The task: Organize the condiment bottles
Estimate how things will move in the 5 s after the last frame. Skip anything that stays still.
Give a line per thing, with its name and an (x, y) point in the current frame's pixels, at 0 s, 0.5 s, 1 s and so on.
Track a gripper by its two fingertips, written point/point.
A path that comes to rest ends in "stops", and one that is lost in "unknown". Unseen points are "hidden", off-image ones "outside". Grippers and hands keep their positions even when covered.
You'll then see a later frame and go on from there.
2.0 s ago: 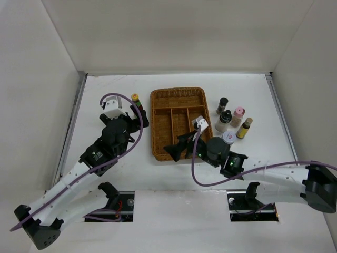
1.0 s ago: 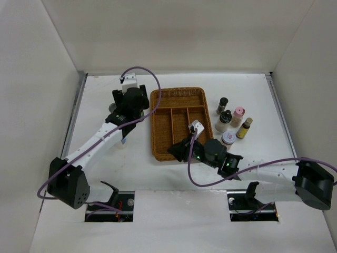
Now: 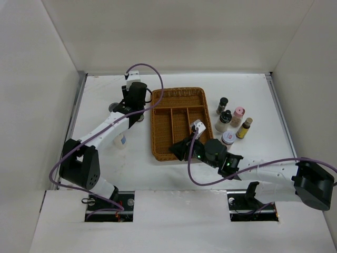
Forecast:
green-label sauce bottle with yellow cap: (137, 108) (146, 95) (163, 91) (164, 94) stops
tall white shaker with blue label: (119, 138) (119, 138) (119, 138) (119, 138) hidden hidden (124, 138) (126, 138) hidden (162, 112) (163, 113)
robot's left gripper: (130, 98)/(137, 97) (138, 71)/(146, 70) (158, 81)/(164, 81) (155, 81)/(171, 81) (127, 93)/(147, 89) (102, 134)/(120, 124) (108, 127)/(122, 119) (112, 130)/(127, 122) (119, 132)/(130, 128) (148, 101)/(161, 99) (157, 106)/(169, 105)
robot's right gripper: (169, 148)/(173, 144) (177, 141)/(182, 138) (180, 137)/(186, 134) (181, 136)/(187, 133) (182, 135)/(188, 132) stops

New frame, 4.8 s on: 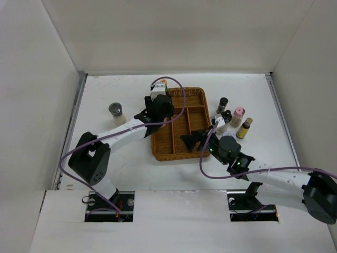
salt grinder with clear gray lid: (117, 114) (117, 114) (117, 114) hidden hidden hidden hidden (163, 134) stops
black-capped jar of white powder: (223, 121) (223, 121) (223, 121) (223, 121) (223, 121) (223, 121) (223, 121) (223, 121) (223, 121) (215, 113) (198, 112)
robot's left gripper: (156, 107)/(167, 107) (156, 104)/(171, 103) (128, 97)/(148, 92) (107, 116)/(124, 108) (110, 111)/(121, 106) (125, 106)/(138, 103) (156, 124)/(168, 126) (152, 126)/(170, 128) (139, 117)/(158, 115) (136, 118)/(154, 116) (128, 120)/(145, 115)
robot's right gripper: (181, 135)/(190, 132) (181, 136)/(191, 132) (180, 136)/(191, 132) (179, 137)/(191, 133) (179, 138)/(190, 134) (181, 135)/(192, 131) (200, 125)/(206, 124) (217, 117)/(231, 121) (218, 113)/(233, 117) (221, 112)/(233, 115) (187, 104)/(199, 103)

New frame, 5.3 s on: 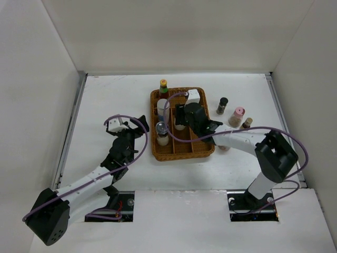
short jar with white lid: (227, 141) (227, 141) (227, 141) (227, 141) hidden hidden (183, 139) stops
small yellow-label bottle: (244, 128) (244, 128) (244, 128) hidden (244, 128) (244, 128) (244, 128) (244, 128) (244, 128) (231, 120) (208, 113)
robot's right gripper: (176, 114)/(187, 112) (174, 108)/(189, 106) (221, 127)/(238, 132) (222, 134)/(234, 138) (196, 126)/(209, 126) (176, 136)/(188, 133) (207, 102)/(214, 103) (243, 108)/(256, 115) (243, 115)/(252, 119) (237, 111)/(243, 113) (198, 99)/(203, 100)

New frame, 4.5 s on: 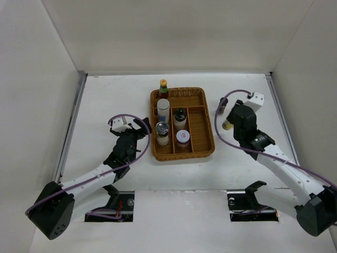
small yellow-label bottle: (230, 120) (207, 113) (197, 108) stops
pink-capped spice jar: hidden (237, 117) (237, 117) (237, 117) (237, 117) (222, 117) (201, 119) (198, 122) stops
robot's right gripper: (233, 108)/(239, 110) (197, 100)/(203, 100) (194, 98)/(202, 98) (206, 90)/(221, 92) (234, 106)/(249, 113) (231, 102)/(241, 106) (199, 113)/(208, 113) (193, 114)/(206, 114) (216, 96)/(231, 101) (218, 95)/(230, 98) (220, 99)/(228, 101)

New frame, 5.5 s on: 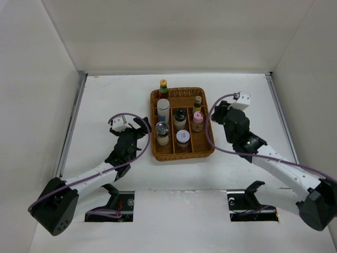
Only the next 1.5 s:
robot's left gripper: (129, 123)/(146, 117) (128, 125)/(144, 118) (128, 124)/(145, 116) (125, 112)/(142, 103)
robot's right gripper: (216, 107)/(225, 108) (197, 129)/(205, 128) (193, 128)/(210, 127) (213, 117)/(229, 121)

